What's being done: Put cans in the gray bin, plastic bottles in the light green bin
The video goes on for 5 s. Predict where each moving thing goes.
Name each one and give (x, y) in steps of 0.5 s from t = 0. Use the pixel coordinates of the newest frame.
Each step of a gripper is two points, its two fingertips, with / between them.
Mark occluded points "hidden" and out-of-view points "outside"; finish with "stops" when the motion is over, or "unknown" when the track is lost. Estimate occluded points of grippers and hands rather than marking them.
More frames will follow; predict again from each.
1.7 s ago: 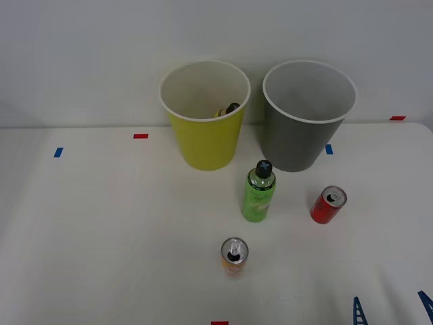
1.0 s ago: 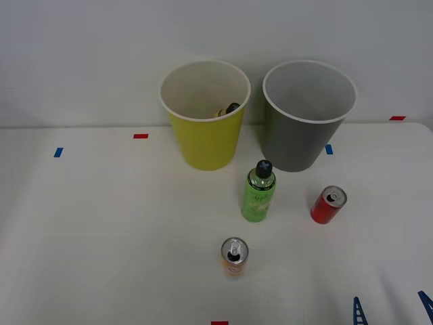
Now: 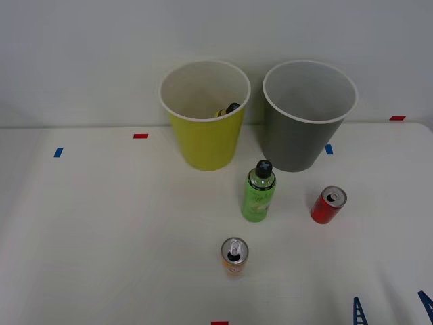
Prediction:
robot's right gripper: (359, 303)/(419, 298) (359, 303)/(419, 298) (360, 299)/(418, 295) (353, 293)/(408, 288) (327, 259)/(377, 255) (317, 232)/(365, 228) (314, 222)/(361, 219) (313, 212)/(358, 210) (302, 203)/(345, 200) (304, 198)/(348, 195) (305, 195)/(348, 194)

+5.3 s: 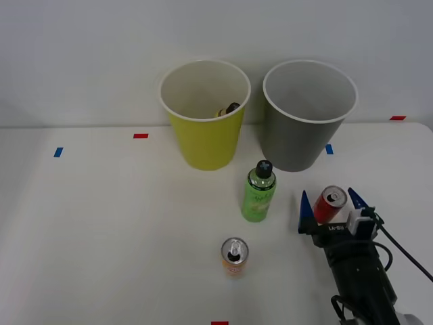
red soda can: (329, 204) (329, 204) (330, 205) (332, 205) (340, 204) (345, 179) (342, 143) (333, 109) (324, 75) (320, 60) (319, 58)
robot's right gripper: (306, 195)/(348, 193) (307, 195)/(349, 193) (315, 195)/(339, 193) (329, 195)/(330, 195) (333, 198)/(335, 198) (344, 174)/(346, 173) (341, 112)/(342, 113) (330, 55)/(331, 56) (321, 48)/(322, 49) (316, 49)/(318, 49) (305, 46)/(328, 49)

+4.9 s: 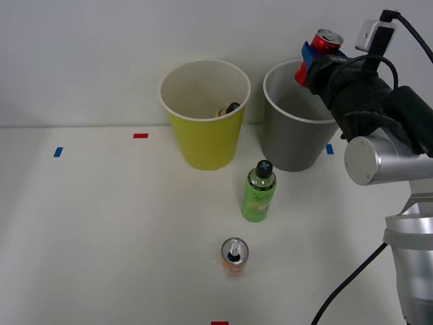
robot's right gripper: (311, 47)/(325, 49) (290, 44)/(332, 50) (287, 44)/(330, 50) (297, 47)/(341, 51) (329, 76)/(377, 78) (344, 122)/(394, 125) (350, 158)/(400, 163) (352, 188)/(401, 199) (344, 210)/(388, 224) (342, 226)/(380, 241) (344, 243)/(385, 249)

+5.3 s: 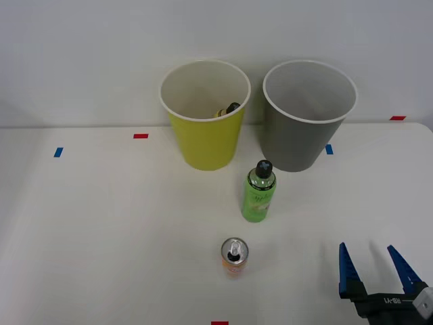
robot's right gripper: (345, 248)/(388, 251) (353, 265)/(396, 271) (358, 266)/(409, 272) (388, 275)/outside (354, 267)/(409, 280) (347, 270)/(401, 280) (339, 268)/(393, 275) (327, 271)/(383, 270) (323, 278)/(378, 270) (326, 279)/(381, 268) (328, 280)/(382, 268)

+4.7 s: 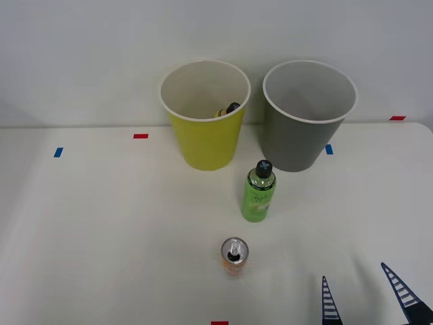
robot's right gripper: (327, 281)/(381, 269) (328, 280)/(382, 268) (328, 284)/(382, 272) (325, 286)/(377, 276) (323, 291)/(372, 280) (321, 288)/(370, 276) stops

